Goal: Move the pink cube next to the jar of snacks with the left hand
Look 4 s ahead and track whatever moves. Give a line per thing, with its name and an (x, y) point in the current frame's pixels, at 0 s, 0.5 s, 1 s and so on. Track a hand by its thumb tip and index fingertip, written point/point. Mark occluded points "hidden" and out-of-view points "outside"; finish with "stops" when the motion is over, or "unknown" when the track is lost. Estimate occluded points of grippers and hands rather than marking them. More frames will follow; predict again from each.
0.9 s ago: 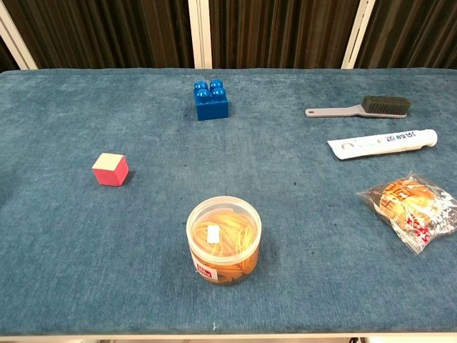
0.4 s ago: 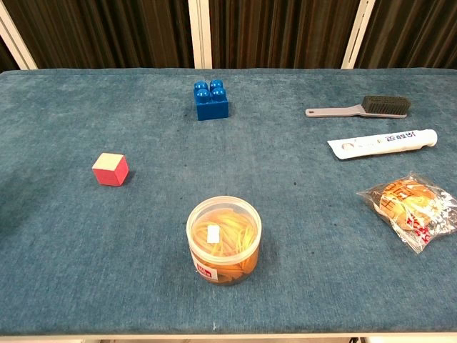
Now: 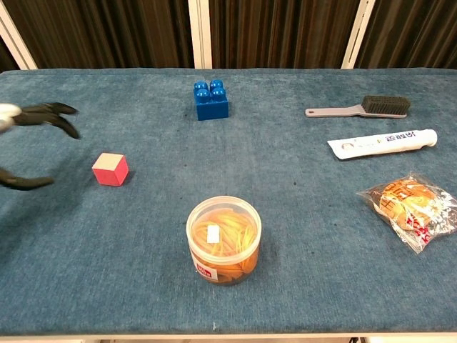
pink cube: (111, 169) (111, 169) (114, 165) (150, 155) (193, 169) (203, 182) (199, 198) stops
left robot hand: (53, 180)/(78, 136) (92, 178)/(111, 148) (111, 173)/(122, 149) (148, 164)/(158, 139) (191, 178)/(201, 152) (203, 194)/(209, 164) (208, 197)/(203, 174) (169, 161)/(165, 133) (11, 109)/(24, 54)

